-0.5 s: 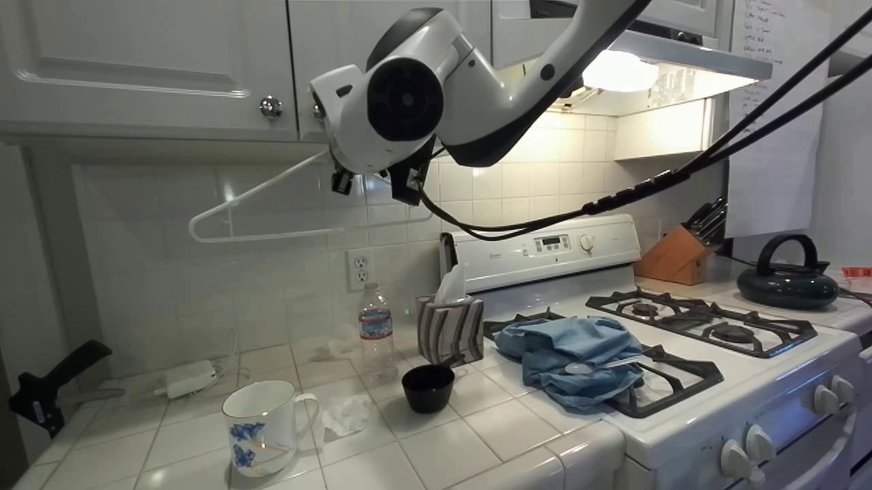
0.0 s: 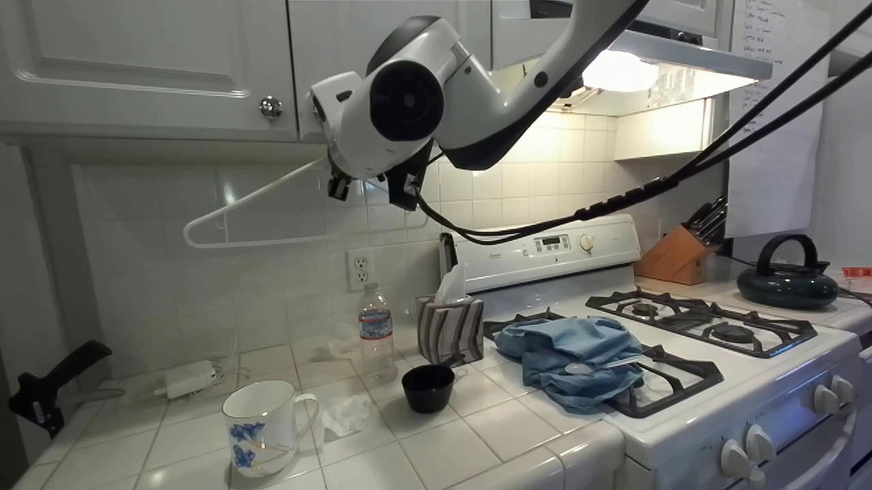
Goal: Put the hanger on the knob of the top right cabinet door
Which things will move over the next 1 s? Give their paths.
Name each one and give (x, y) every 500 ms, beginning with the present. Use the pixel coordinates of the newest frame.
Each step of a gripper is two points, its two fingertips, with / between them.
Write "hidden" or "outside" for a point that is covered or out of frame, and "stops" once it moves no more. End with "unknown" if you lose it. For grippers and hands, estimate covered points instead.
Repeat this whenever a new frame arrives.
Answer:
white plastic hanger: (322, 201) (313, 213) (308, 218)
gripper: (335, 168)/(334, 172) (331, 181)/(330, 186) (329, 178)/(318, 207)

